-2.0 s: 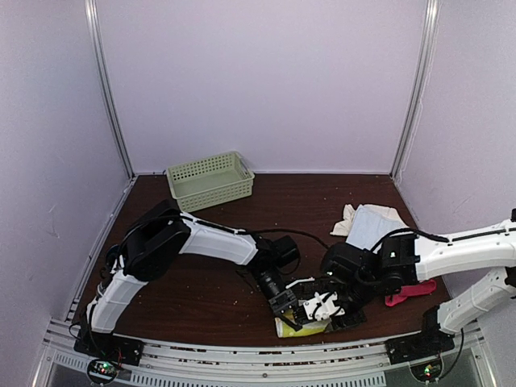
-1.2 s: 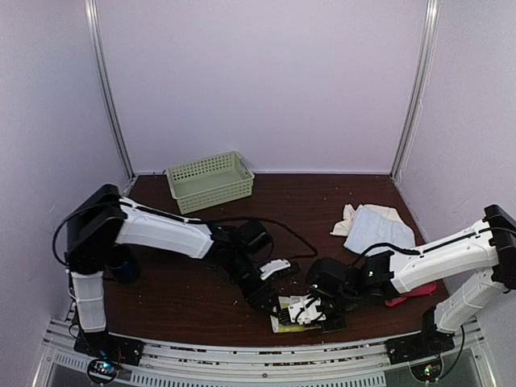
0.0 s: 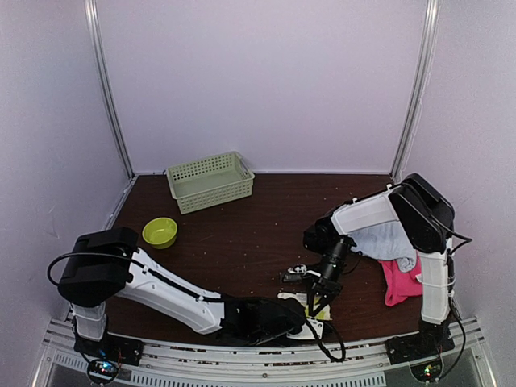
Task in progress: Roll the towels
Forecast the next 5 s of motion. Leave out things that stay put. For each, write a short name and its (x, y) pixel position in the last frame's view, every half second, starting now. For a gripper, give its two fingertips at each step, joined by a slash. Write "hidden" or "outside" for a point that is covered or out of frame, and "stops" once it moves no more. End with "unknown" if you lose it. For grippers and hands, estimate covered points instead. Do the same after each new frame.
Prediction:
green and white patterned towel: (304, 307) (306, 305) (310, 306) (313, 306) (313, 306) (311, 308) (304, 307) (297, 306) (291, 306) stops
pale green plastic basket: (210, 182) (210, 182) (210, 182) (210, 182) (210, 182) (210, 182) (210, 182) (210, 182) (210, 182) (214, 182) (252, 185)
robot's left gripper: (303, 309)/(301, 323) (303, 313)/(302, 319) (309, 311)/(310, 315) (309, 306)/(310, 308) (307, 305)/(309, 307) (306, 304)/(308, 307) (270, 282)/(278, 292) (197, 189)/(212, 193) (165, 182)/(180, 179) (173, 196)/(186, 191) (238, 205)/(253, 202)
robot's right gripper: (312, 316)/(311, 315) (313, 271)/(309, 264) (341, 175)/(339, 161) (335, 304)/(329, 293) (330, 314)/(326, 296) (318, 315)/(315, 298) (308, 309)/(307, 301) (307, 309)/(305, 301) (297, 307)/(297, 299) stops

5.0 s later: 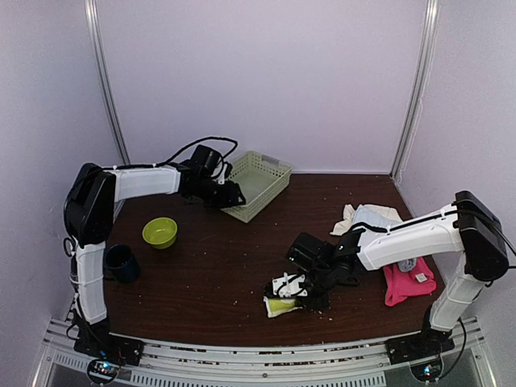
green and white patterned towel: (290, 303) (290, 302) (290, 302) (290, 301) (284, 283) (260, 210) (239, 193) (239, 197) (241, 199) (243, 202) (243, 203)
pale green plastic basket: (252, 185) (258, 186) (259, 186) (254, 190) (234, 205) (237, 218) stops
robot's left gripper: (232, 205)/(246, 202) (243, 191)/(261, 192) (219, 177)/(234, 179) (224, 192)/(225, 192) (203, 212)/(204, 212) (202, 228)/(209, 227) (195, 232)/(213, 228) (184, 229)/(202, 223) (182, 229)/(199, 223) (179, 222)/(195, 215) (176, 225)/(192, 218)
robot's right gripper: (298, 305)/(298, 298) (298, 304)/(298, 297) (298, 304)/(297, 297) (298, 303)/(297, 296) (297, 295)/(297, 288) (266, 201)/(268, 195) (248, 195)/(250, 189) (250, 193)/(251, 187) (251, 196)/(252, 191) (251, 205)/(252, 200) (249, 210)/(251, 195)

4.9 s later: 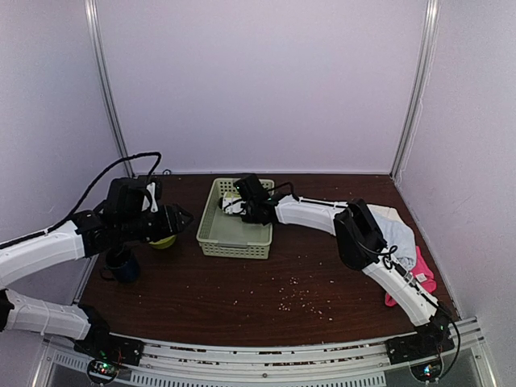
green and white patterned towel: (243, 202) (243, 204) (244, 204) (244, 204) (244, 204) (243, 203) (240, 201) (241, 198) (238, 187) (236, 179) (235, 178)
pale green plastic basket: (237, 219) (236, 222) (236, 222) (236, 222) (236, 222) (236, 221) (234, 218) (236, 215) (238, 201) (232, 192) (231, 192)
robot's left gripper: (176, 225)/(192, 218) (175, 227)/(191, 220) (175, 224)/(192, 217) (183, 223)/(199, 222) (240, 275)/(241, 276) (274, 258)/(274, 258) (270, 253)/(270, 253) (252, 267)/(252, 267) (247, 238)/(247, 238) (230, 227)/(230, 227) (218, 231)/(226, 236)
robot's right gripper: (250, 209)/(251, 197) (249, 214)/(251, 193) (246, 214)/(249, 191) (252, 161)/(264, 140) (327, 207)/(338, 193) (338, 215)/(350, 202) (340, 212)/(352, 198) (339, 215)/(351, 201) (339, 215)/(351, 201) (338, 217)/(351, 203) (343, 203)/(356, 190)

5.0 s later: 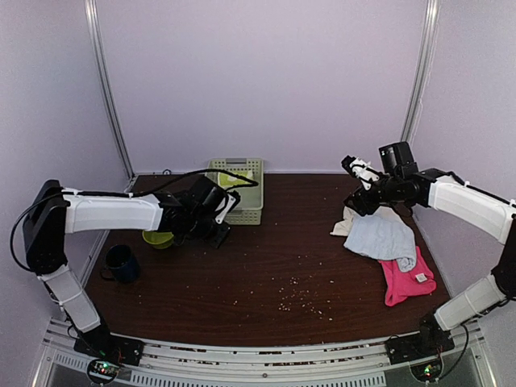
light blue towel: (381, 237) (381, 237) (381, 237) (381, 237) (375, 233) (363, 225) (343, 219) (339, 226) (340, 248) (311, 223) (303, 209)
robot's left gripper: (218, 229)/(228, 236) (227, 240)/(238, 249) (228, 248)/(239, 257) (229, 249)/(240, 258) (232, 247)/(244, 256) (232, 247)/(244, 256) (231, 243)/(244, 253) (209, 215)/(225, 222) (215, 228)/(230, 235) (190, 201)/(207, 206) (198, 209)/(214, 215)
robot's right gripper: (345, 203)/(358, 191) (353, 219)/(366, 210) (362, 219)/(366, 216) (362, 211)/(369, 207) (359, 224)/(365, 220) (362, 211)/(363, 211) (334, 180)/(334, 180) (348, 169)/(348, 168) (361, 215)/(361, 215) (263, 118)/(263, 117) (340, 212)/(340, 212)

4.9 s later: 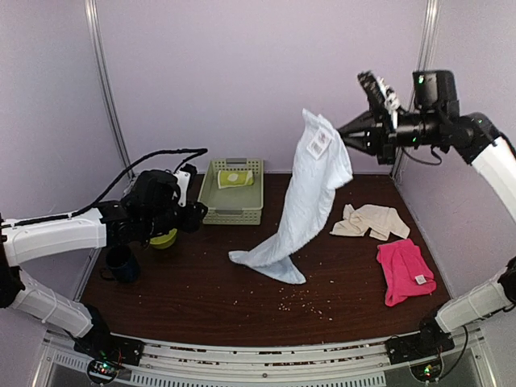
light blue towel: (302, 202) (304, 229) (305, 257) (303, 261) (287, 194) (278, 190) (284, 273) (282, 276) (282, 273) (279, 266) (270, 265)
robot's left gripper: (190, 205)/(207, 210) (231, 231)/(244, 238) (234, 239)/(248, 246) (240, 251)/(246, 254) (233, 223)/(233, 223) (194, 197)/(197, 198) (197, 233)/(211, 240) (202, 243)/(214, 246) (212, 247)/(216, 248) (194, 181)/(194, 181) (193, 274)/(194, 274)
robot's right gripper: (330, 139)/(330, 139) (359, 252)/(363, 240) (367, 254)/(375, 245) (369, 265)/(372, 262) (367, 213)/(368, 213) (377, 174)/(377, 174) (373, 224)/(374, 223) (377, 264)/(377, 263) (371, 264)/(372, 259) (373, 201)/(375, 197) (374, 258)/(377, 244)

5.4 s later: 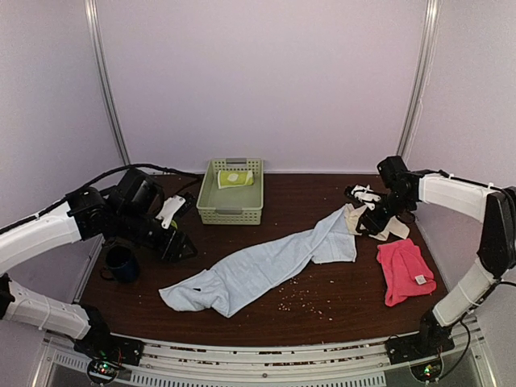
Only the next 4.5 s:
light blue towel: (262, 264) (262, 264) (278, 243) (293, 236) (310, 216) (316, 206) (309, 202) (299, 191) (286, 182) (284, 191)
robot's left gripper: (183, 246)/(197, 254) (185, 254)/(202, 263) (191, 252)/(208, 262) (209, 253)/(222, 262) (291, 239)/(308, 257) (307, 220)/(337, 234) (254, 225)/(280, 233) (239, 207)/(239, 207) (184, 121)/(185, 121) (200, 173)/(200, 173)
robot's right gripper: (357, 230)/(365, 218) (336, 212)/(342, 202) (336, 172)/(336, 172) (345, 164)/(345, 164) (362, 106)/(362, 106) (362, 105)/(362, 105) (370, 103)/(370, 103) (371, 109)/(371, 109) (378, 99)/(378, 98) (380, 123)/(381, 123)

